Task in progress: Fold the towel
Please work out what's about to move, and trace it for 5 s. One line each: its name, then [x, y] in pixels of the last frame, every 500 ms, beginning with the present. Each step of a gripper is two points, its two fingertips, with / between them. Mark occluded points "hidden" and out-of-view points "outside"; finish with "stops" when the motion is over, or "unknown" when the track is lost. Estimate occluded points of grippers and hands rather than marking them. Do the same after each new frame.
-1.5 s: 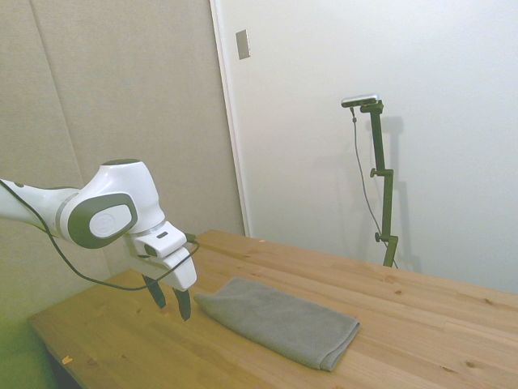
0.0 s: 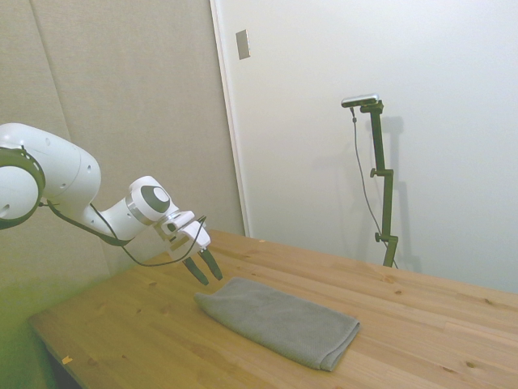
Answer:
gray towel: [278, 322] [279, 322] [280, 322] [282, 323] [284, 324] [286, 322] [288, 318] [291, 315] [297, 315] [307, 322] [317, 330]
gripper: [219, 276]/[207, 281] [224, 283]/[212, 288] [236, 291]/[224, 295] [237, 293]/[224, 296] [230, 298]/[223, 300] [230, 290]/[227, 291] [245, 268]/[245, 268] [259, 253]/[259, 253] [283, 259]/[283, 259] [315, 288]/[315, 288] [339, 306]/[339, 306]

